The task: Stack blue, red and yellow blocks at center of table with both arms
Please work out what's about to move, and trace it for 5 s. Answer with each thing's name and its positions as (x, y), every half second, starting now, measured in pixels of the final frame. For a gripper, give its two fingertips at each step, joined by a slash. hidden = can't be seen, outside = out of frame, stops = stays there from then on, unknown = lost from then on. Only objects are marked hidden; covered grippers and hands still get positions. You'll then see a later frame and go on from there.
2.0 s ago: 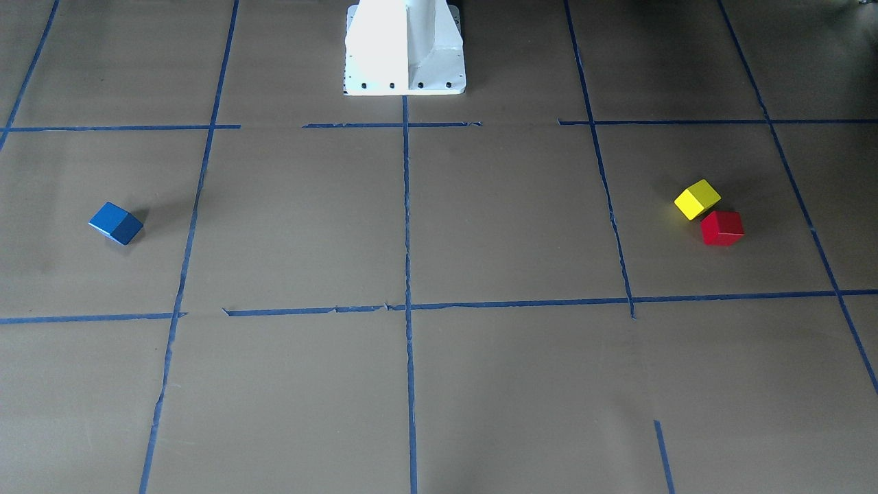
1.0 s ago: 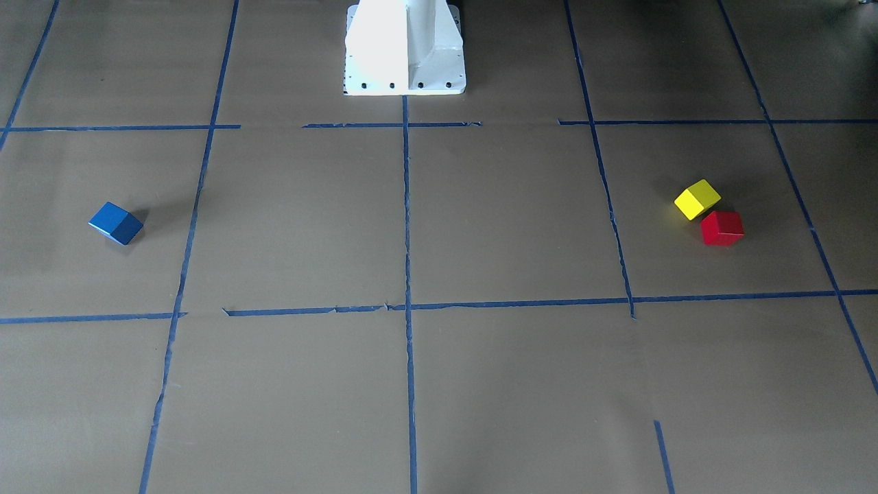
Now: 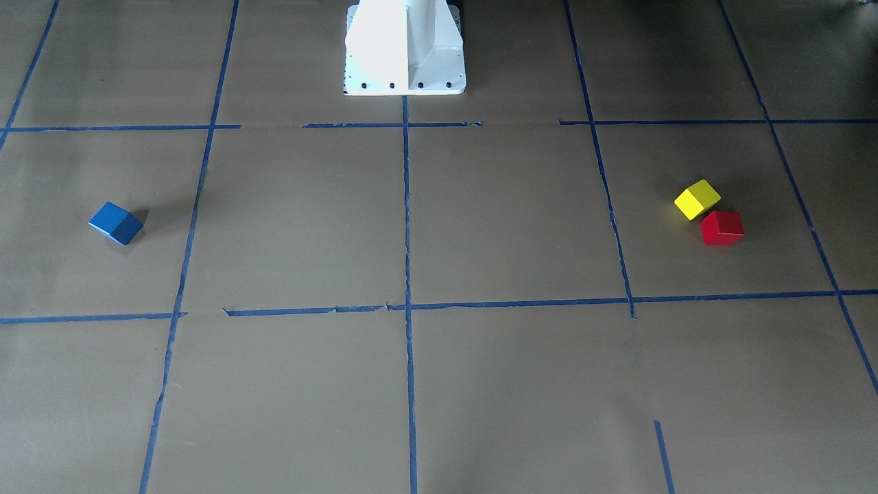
blue block: (117, 224) (117, 224) (117, 224) (117, 224) (117, 224) (117, 224) (121, 224) (138, 225) hidden hidden hidden
robot's left gripper: outside outside outside outside outside outside stops
robot's right gripper: outside (43, 200)/outside (94, 212)/(52, 200) (117, 217)/(74, 205) (130, 224)/(87, 213) (127, 229)/(85, 217) (127, 234)/(87, 222) (133, 233)/(108, 225) (215, 241)/(188, 232) (335, 220)/(306, 217) (408, 229)/(380, 227)

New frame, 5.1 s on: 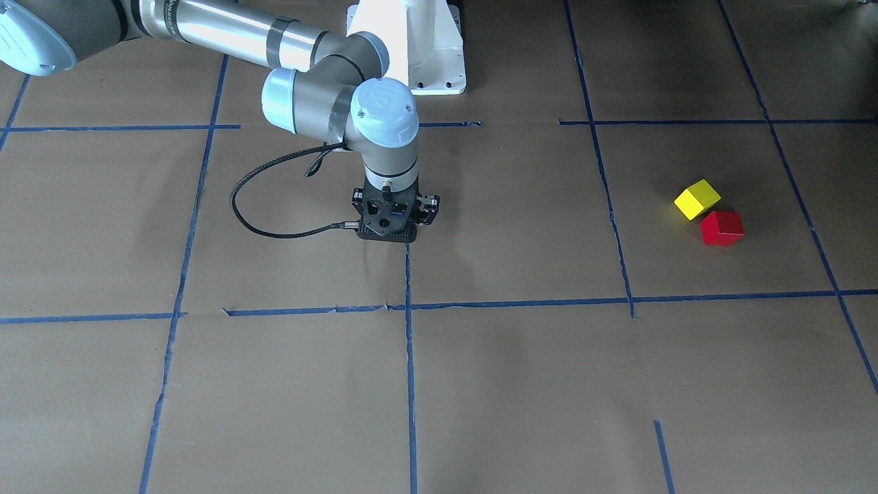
robot's left gripper: outside/(875, 124) outside/(875, 123) outside/(875, 122) outside/(875, 122) outside/(875, 122) outside/(875, 122) outside/(832, 146) (812, 186)/(764, 179) (774, 215)/(728, 214) (765, 231)/(721, 230) (751, 232)/(707, 230)
robot's right gripper: (412, 231)/(384, 228) (418, 229)/(390, 227) (420, 225)/(393, 223) (420, 223)/(393, 222) (421, 222)/(392, 221) (431, 218)/(384, 217) (379, 195)/(327, 197) (312, 179)/(259, 182) (302, 182)/(250, 183) stops

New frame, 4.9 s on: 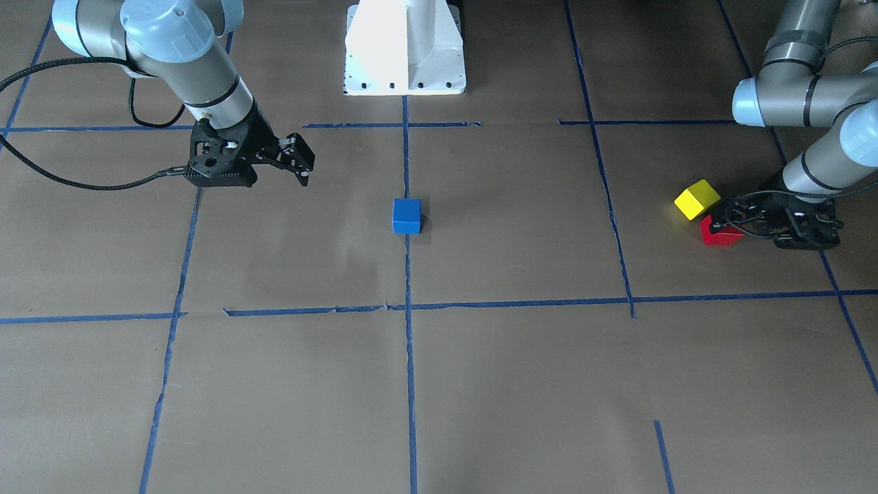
red block: (722, 228) (722, 228) (719, 229) (714, 231) (643, 240) (534, 228) (426, 198) (411, 199) stops
robot's left gripper: (755, 233)/(711, 231) (742, 230)/(699, 228) (738, 229)/(696, 226) (722, 232)/(697, 229) (666, 249)/(640, 244) (516, 231)/(488, 229) (431, 197)/(403, 197) (422, 202)/(394, 203) stops
robot's right gripper: (303, 183)/(251, 184) (303, 182)/(251, 184) (305, 180)/(253, 182) (305, 179)/(253, 181) (305, 178)/(253, 180) (289, 180)/(236, 182) (262, 185)/(208, 184) stops

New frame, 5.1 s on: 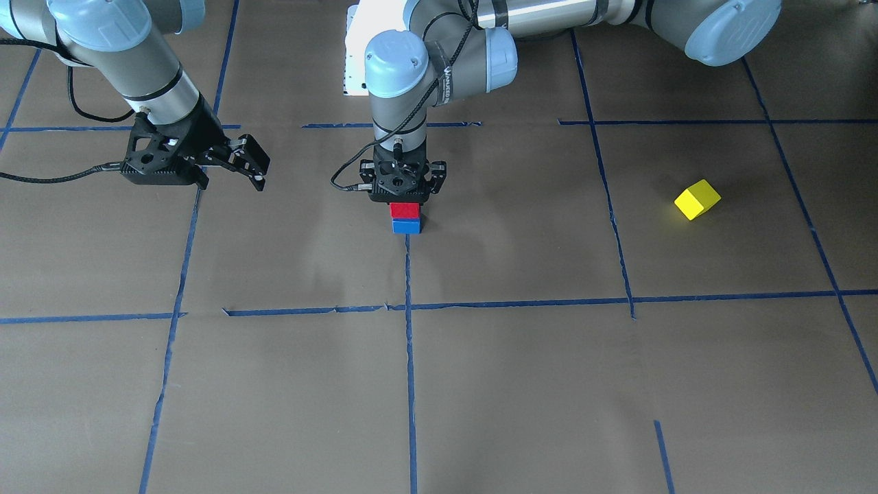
robot's left gripper: (418, 203)/(390, 202) (417, 205)/(389, 204) (424, 204)/(384, 203) (423, 200)/(373, 198) (466, 195)/(414, 189) (568, 191)/(518, 181) (656, 185)/(609, 181) (707, 180)/(665, 190) (707, 185)/(674, 197) stops

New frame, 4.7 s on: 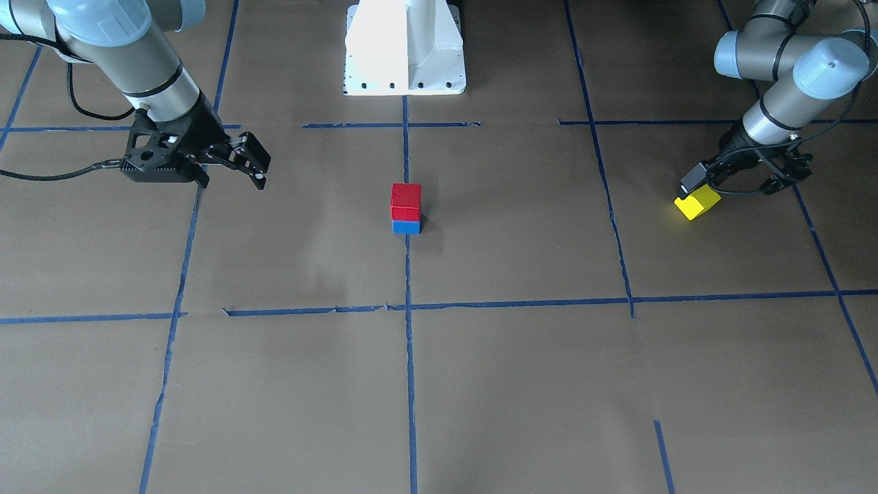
yellow block: (697, 199) (696, 199) (696, 200) (677, 206) (612, 224) (525, 202) (449, 185) (417, 187) (410, 188) stops
robot's left gripper: (709, 184)/(678, 197) (712, 188)/(681, 201) (706, 193)/(679, 205) (688, 206)/(669, 213) (621, 225)/(598, 228) (519, 204)/(490, 207) (458, 183)/(427, 186) (429, 189)/(399, 191) (424, 189)/(394, 191) stops
robot's right gripper: (260, 186)/(206, 185) (260, 186)/(206, 185) (262, 185)/(208, 185) (260, 185)/(207, 185) (260, 183)/(206, 183) (255, 184)/(201, 184) (244, 184)/(190, 183) (229, 181)/(174, 180) stops

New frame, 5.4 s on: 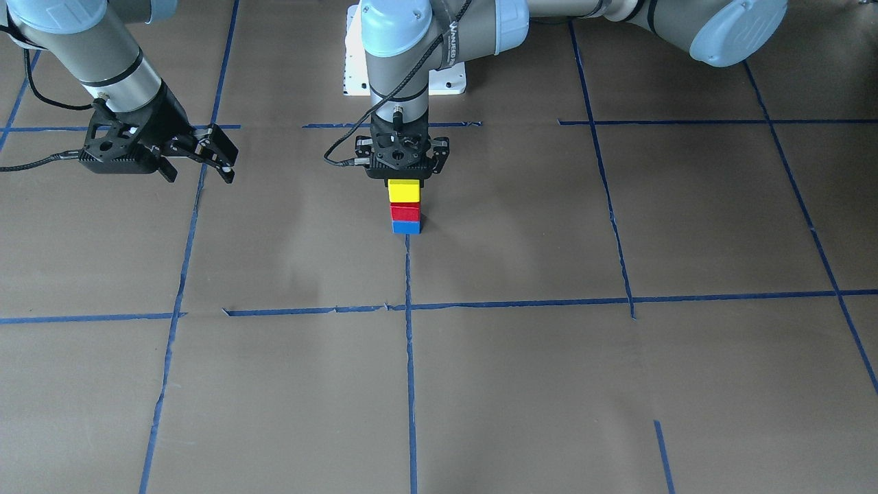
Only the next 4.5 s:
robot's left gripper: (418, 185)/(388, 185) (418, 185)/(388, 184) (423, 179)/(371, 177) (447, 172)/(391, 166) (585, 166)/(530, 153) (789, 170)/(728, 151) outside/(876, 154) outside outside outside
robot's right gripper: (227, 180)/(173, 179) (227, 179)/(173, 179) (228, 179)/(173, 179) (220, 180)/(165, 180) (148, 184)/(90, 186) outside outside outside outside outside

